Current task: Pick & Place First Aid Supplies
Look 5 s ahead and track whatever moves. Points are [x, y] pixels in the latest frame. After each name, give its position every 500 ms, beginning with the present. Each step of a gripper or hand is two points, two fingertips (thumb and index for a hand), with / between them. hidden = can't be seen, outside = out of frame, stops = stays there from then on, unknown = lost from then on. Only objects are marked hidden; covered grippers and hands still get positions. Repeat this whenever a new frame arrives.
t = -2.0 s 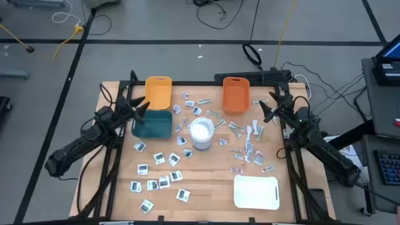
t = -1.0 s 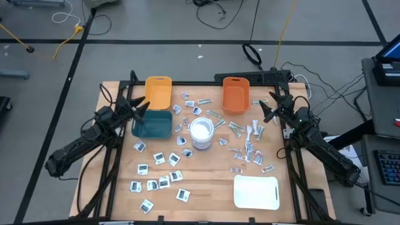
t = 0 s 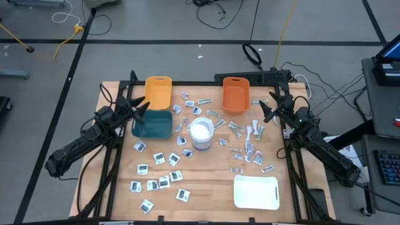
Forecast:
robot's left gripper: [146, 97]/[150, 102] [146, 97]/[150, 102] [146, 97]/[150, 102] [146, 97]/[150, 102] [142, 95]/[146, 100] [142, 98]/[148, 103] [144, 107]/[149, 112] [140, 121]/[146, 126] [140, 122]/[147, 127] [154, 111]/[161, 115] [170, 93]/[177, 95]

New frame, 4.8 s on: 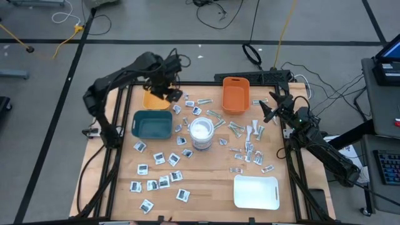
operator's bare hand: outside [177, 223]/[149, 198] [184, 217]/[157, 194] [191, 212]/[166, 190] [195, 209]/[172, 189] [195, 209]/[173, 191] [195, 209]/[173, 193] [187, 221]/[164, 199] [168, 224]/[147, 218] outside outside
robot's left gripper: [163, 99]/[171, 102] [175, 85]/[182, 86] [174, 82]/[182, 83] [175, 82]/[182, 84] [179, 91]/[187, 93] [181, 95]/[188, 97] [184, 98]/[187, 98] [184, 95]/[185, 95] [178, 92]/[178, 92] [169, 103]/[169, 103] [151, 118]/[151, 118]

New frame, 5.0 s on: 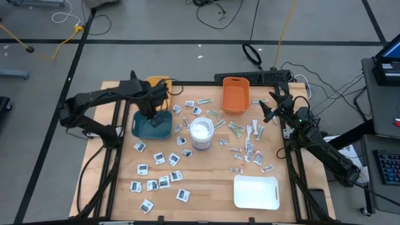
operator's bare hand: outside outside outside outside outside outside outside outside outside [155, 224]/[154, 215] [162, 222]/[164, 213]
robot's left gripper: [151, 118]/[151, 118] [144, 127]/[144, 127] [143, 128]/[147, 132] [144, 126]/[152, 132] [143, 127]/[152, 131] [148, 134]/[157, 138] [148, 132]/[158, 136] [152, 123]/[161, 127] [162, 109]/[169, 115] [181, 93]/[183, 102] [185, 96]/[187, 105]

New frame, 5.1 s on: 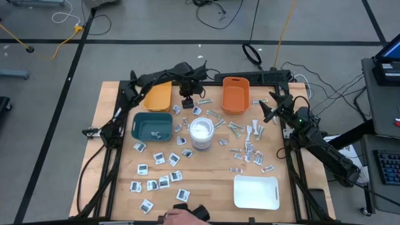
robot's left gripper: [186, 98]/[187, 106] [190, 99]/[190, 107] [187, 104]/[187, 105] [183, 98]/[183, 98] [174, 108]/[174, 108] [158, 122]/[158, 122] [154, 128]/[154, 128] [151, 129]/[153, 131] [152, 123]/[160, 130] [154, 115]/[161, 121] [168, 104]/[174, 110]

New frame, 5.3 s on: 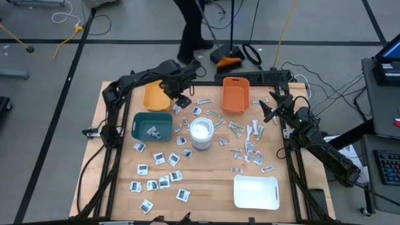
small white and blue sachet: [177, 109] [177, 109] [178, 110] [178, 110] hidden hidden hidden hidden hidden [148, 127] [148, 127]
operator's bare hand: outside [162, 224]/[164, 218] [168, 223]/[172, 215] [168, 223]/[172, 214] [165, 223]/[169, 215] outside outside outside outside outside outside
robot's left gripper: [173, 100]/[179, 106] [176, 104]/[181, 110] [176, 110]/[180, 116] [178, 113]/[179, 114] [179, 107]/[179, 108] [173, 107]/[173, 107] [152, 123]/[152, 123] [143, 129]/[144, 130] [142, 126]/[148, 132] [155, 115]/[161, 122] [178, 104]/[182, 111]

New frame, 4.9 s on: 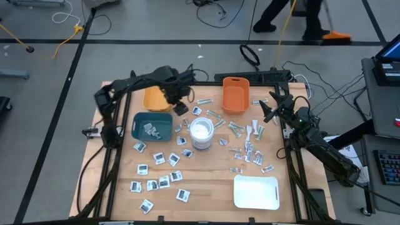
operator's bare hand: outside [169, 224]/[174, 221] [180, 224]/[184, 218] [180, 223]/[185, 215] [177, 223]/[183, 213] [175, 223]/[182, 212] [173, 223]/[180, 211] outside outside outside outside
robot's left gripper: [174, 105]/[179, 112] [190, 98]/[195, 105] [193, 105]/[197, 112] [194, 105]/[197, 113] [194, 106]/[197, 113] [192, 107]/[194, 111] [189, 101]/[189, 101] [184, 103]/[184, 103] [165, 118]/[165, 119] [154, 124]/[154, 124] [158, 128]/[158, 128]

